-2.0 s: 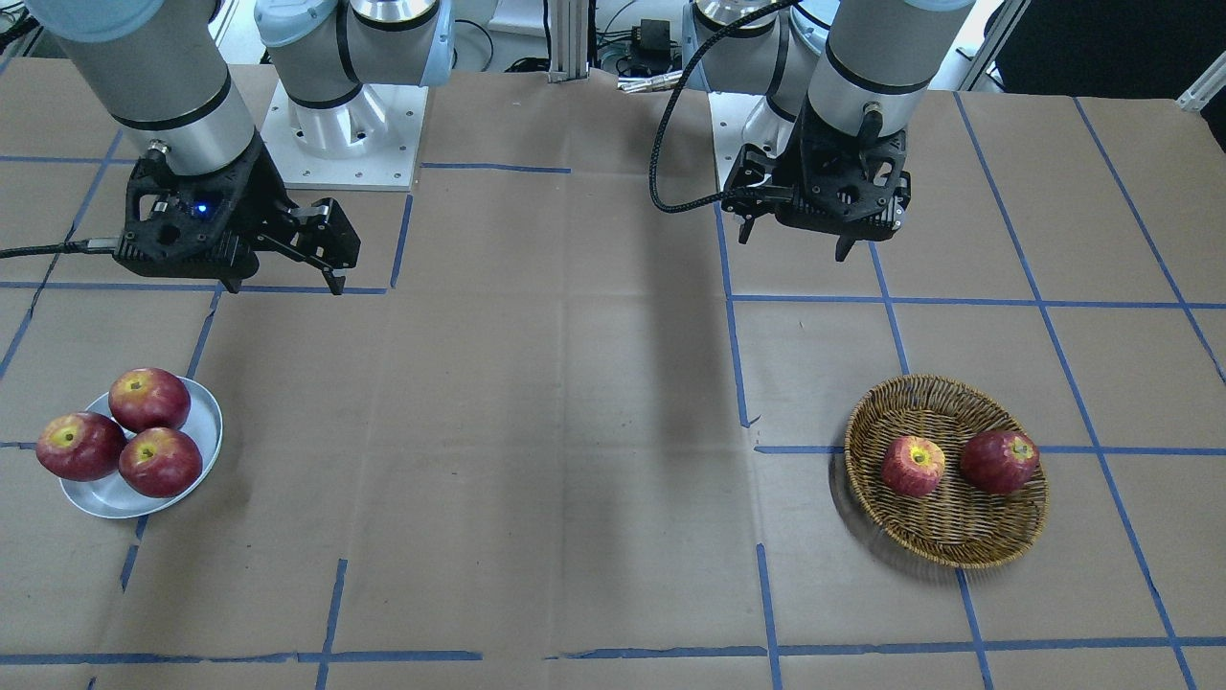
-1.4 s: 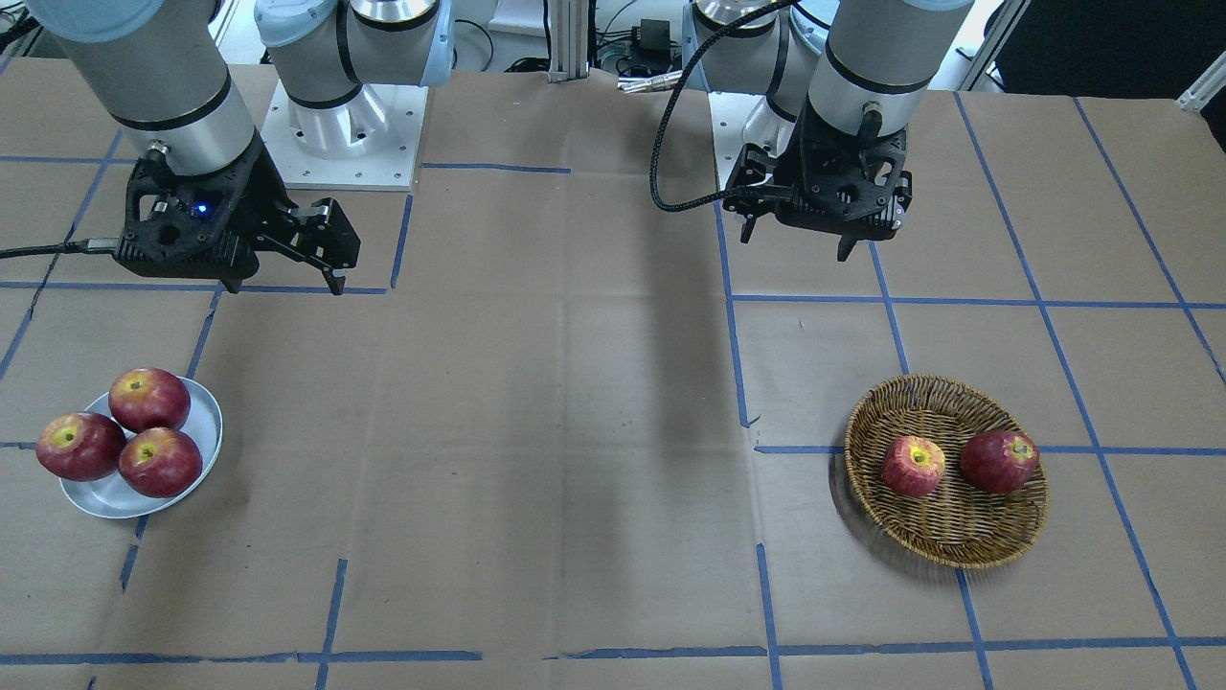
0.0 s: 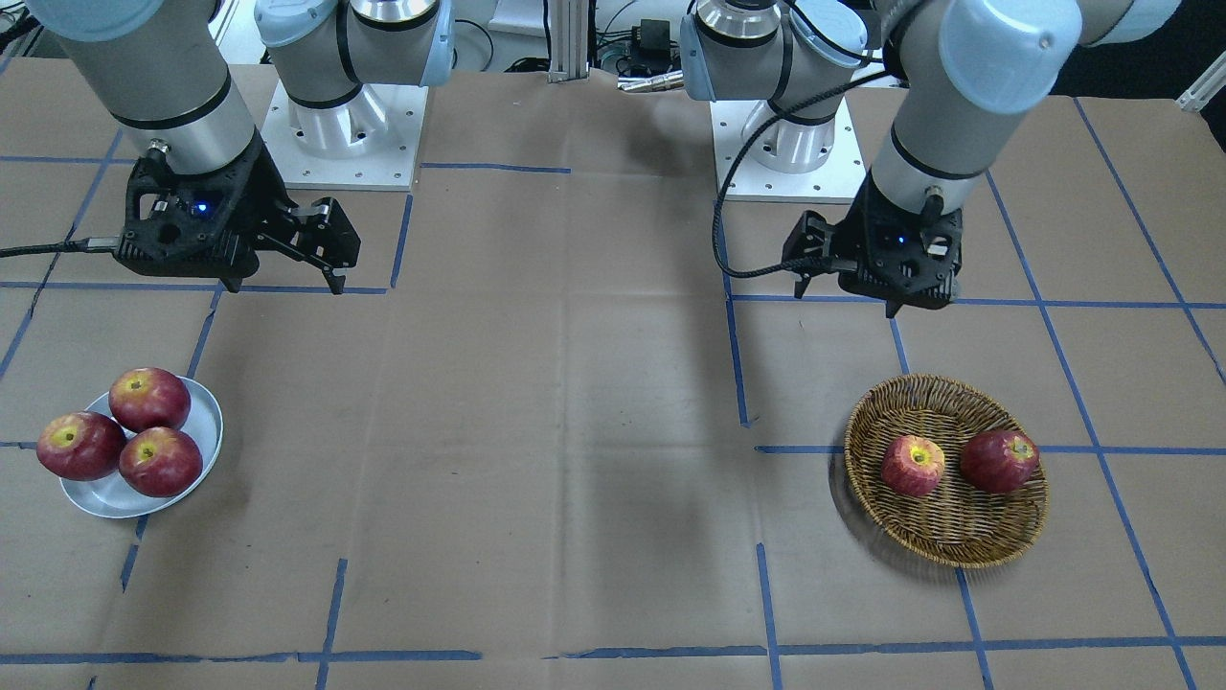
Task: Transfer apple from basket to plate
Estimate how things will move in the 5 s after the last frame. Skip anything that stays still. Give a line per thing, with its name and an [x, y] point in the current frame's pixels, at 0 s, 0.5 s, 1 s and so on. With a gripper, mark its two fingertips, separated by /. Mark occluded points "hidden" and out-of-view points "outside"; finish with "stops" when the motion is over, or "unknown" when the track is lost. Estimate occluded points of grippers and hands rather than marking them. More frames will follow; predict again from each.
red-yellow apple: [914, 466] [914, 466] [914, 466] [910, 467] [902, 468] [894, 470] [839, 471] [709, 469] [579, 468] [555, 468] [551, 468]
robot's left gripper: [885, 312]/[803, 294] [957, 404]/[881, 378] [961, 451]/[891, 422] [949, 472]/[882, 443] [936, 477]/[884, 454] [917, 474]/[878, 459] [804, 467]/[761, 456] [678, 465]/[636, 456] [589, 482]/[549, 473] [579, 477]/[539, 468] [573, 474]/[535, 464]

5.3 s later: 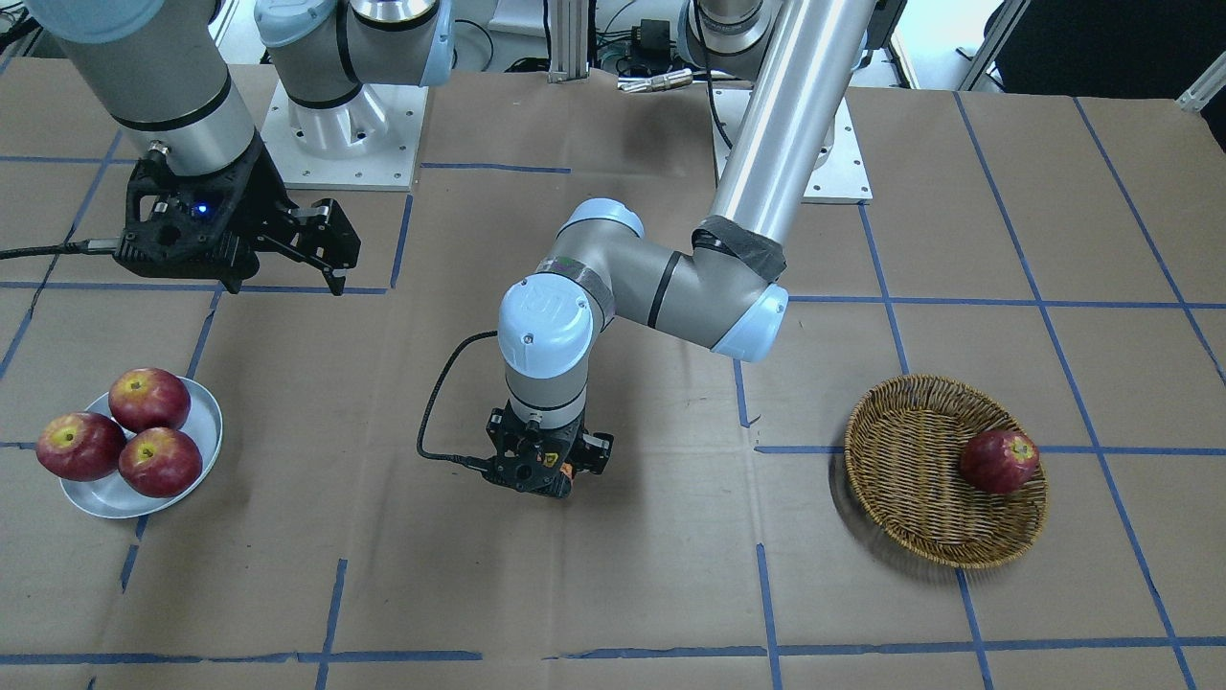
red-yellow apple: [548, 468] [548, 468] [548, 468] [548, 468] [548, 468] [548, 468] [548, 468] [548, 468] [548, 468] [548, 468] [508, 465]
robot's left gripper: [573, 471]/[533, 462] [584, 469]/[519, 454] [623, 401]/[543, 385] [758, 275]/[666, 261] [853, 217]/[758, 204] [852, 227]/[760, 213] stops
robot's right gripper: [338, 288]/[244, 286] [338, 289]/[244, 287] [338, 288]/[244, 286] [343, 292]/[250, 288] [403, 313]/[313, 308] [513, 353]/[426, 346] [569, 426]/[490, 419] [579, 469]/[506, 463] [582, 475]/[514, 470] [570, 470]/[520, 466] [546, 471]/[497, 466]

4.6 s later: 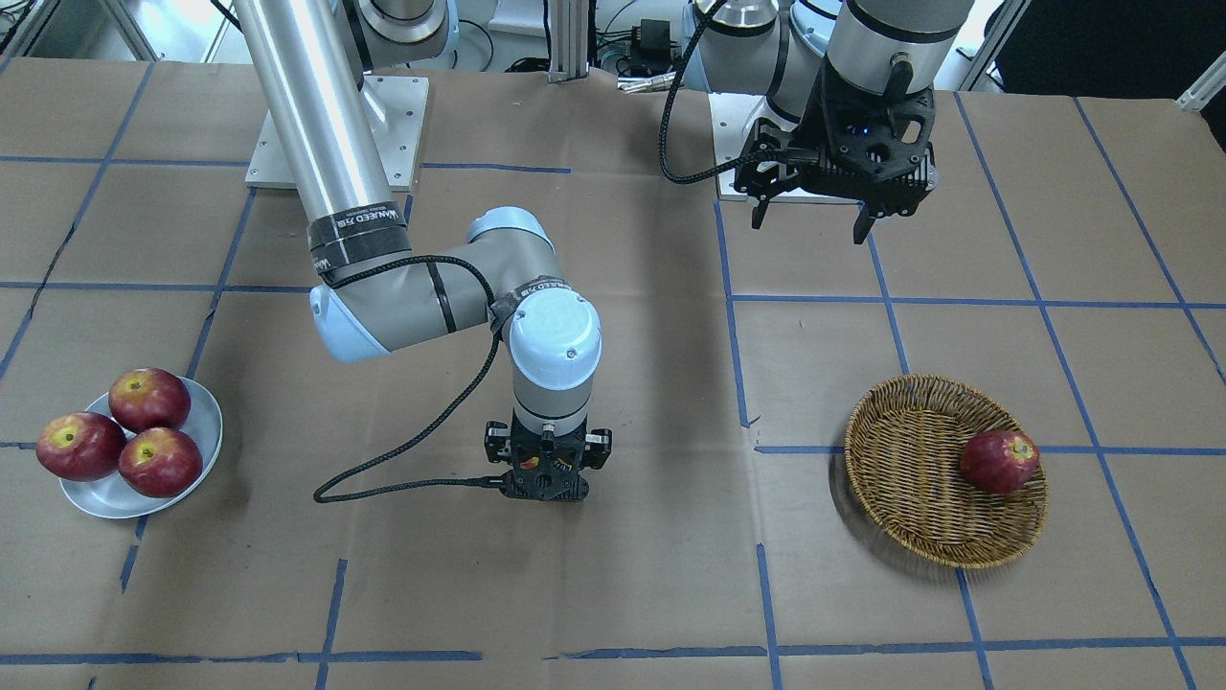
red-yellow apple: [548, 468] [493, 464] [355, 444] [158, 413] [115, 415] [88, 420] [75, 423] [87, 420] [98, 417] stops
robot's right gripper: [568, 472]/[521, 468] [521, 467]/[471, 461] [335, 433]/[281, 432] [158, 402]/[103, 408] [126, 419]/[73, 429] [116, 424]/[64, 432] [120, 417]/[68, 425] [136, 416]/[77, 426] [117, 414]/[27, 428] [106, 382]/[3, 398] [181, 306]/[77, 315]

